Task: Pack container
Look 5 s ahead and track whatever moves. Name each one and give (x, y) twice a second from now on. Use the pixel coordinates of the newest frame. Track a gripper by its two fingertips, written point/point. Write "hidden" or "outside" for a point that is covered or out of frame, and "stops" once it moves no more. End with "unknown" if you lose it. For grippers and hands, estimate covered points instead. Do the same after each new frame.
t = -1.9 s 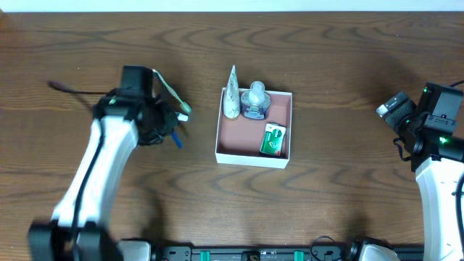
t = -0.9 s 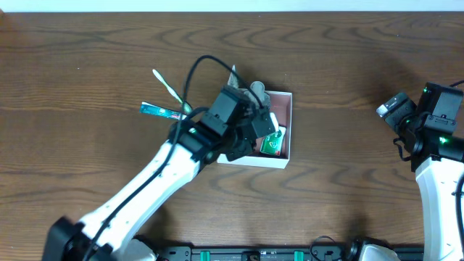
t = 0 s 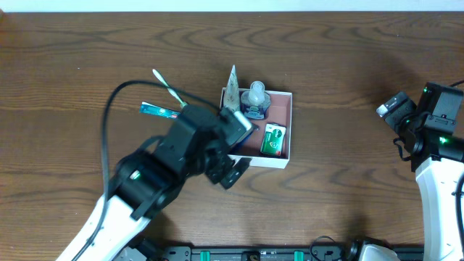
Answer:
teal toothpaste tube: (163, 112) (163, 112) (163, 112) (163, 112) (163, 112) (162, 113) (158, 114) (154, 114) (150, 114) (154, 123) (155, 97)
robot's left gripper: (228, 132)/(255, 166) (133, 118)/(176, 108) (140, 120)/(168, 94) (150, 124)/(165, 95) (154, 132)/(169, 104) (156, 129)/(173, 102) (155, 144)/(174, 124) (139, 119)/(161, 107) (146, 120)/(156, 115) (156, 127)/(161, 124) (160, 101)/(165, 99)

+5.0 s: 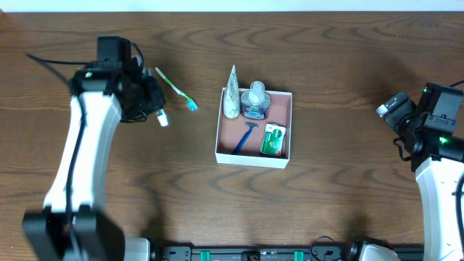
teal toothpaste tube: (155, 97) hidden hidden (238, 138) stops
robot's left gripper: (160, 101)/(165, 99) (243, 118)/(248, 122) (264, 127)/(266, 133) (258, 120)/(260, 141) (264, 108)/(276, 144) (147, 68)/(191, 78) (161, 87)/(187, 82) (167, 85)/(191, 78) (169, 97)/(192, 89) (167, 97)/(190, 88) (167, 102)/(189, 93)

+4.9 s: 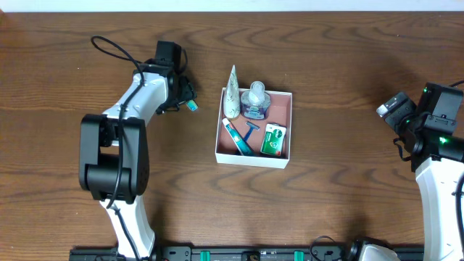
green and white toothbrush: (177, 89) (177, 93) (175, 97) (174, 99) (171, 94) (168, 92) (192, 99) (233, 110) (274, 121) (266, 130) (258, 138)
robot's left gripper: (167, 100)/(189, 92) (166, 107)/(189, 99) (172, 105)/(182, 102) (177, 104)/(178, 104) (174, 103)/(175, 103) (171, 98)/(171, 98) (180, 87)/(181, 87) (244, 114)/(245, 115) (258, 132)/(259, 132) (249, 133)/(251, 139) (244, 126)/(253, 150)

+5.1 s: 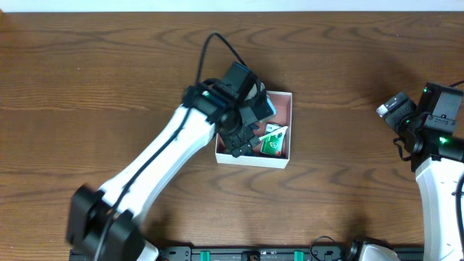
robot's left gripper: (243, 121)/(256, 149) (212, 133)/(237, 172) (173, 180)/(204, 218) (143, 141)/(187, 163) (140, 135)/(182, 152) (149, 144)/(187, 160) stops
robot's right gripper: (391, 103)/(417, 131) (391, 103)/(417, 131) (391, 103)/(417, 131) (391, 103)/(417, 131) (391, 103)/(417, 131) (391, 103)/(417, 131) (391, 103)/(417, 131) (391, 103)/(417, 131) (395, 101)/(422, 130) (377, 125)/(407, 147) (357, 135)/(389, 146)

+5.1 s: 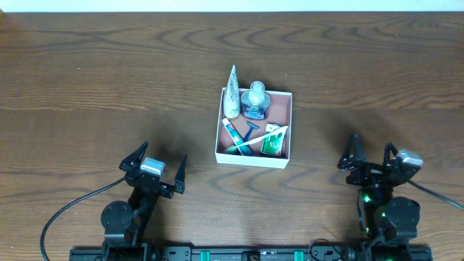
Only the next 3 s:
robot's right gripper: (353, 136)/(387, 143) (342, 145)/(381, 146) stops

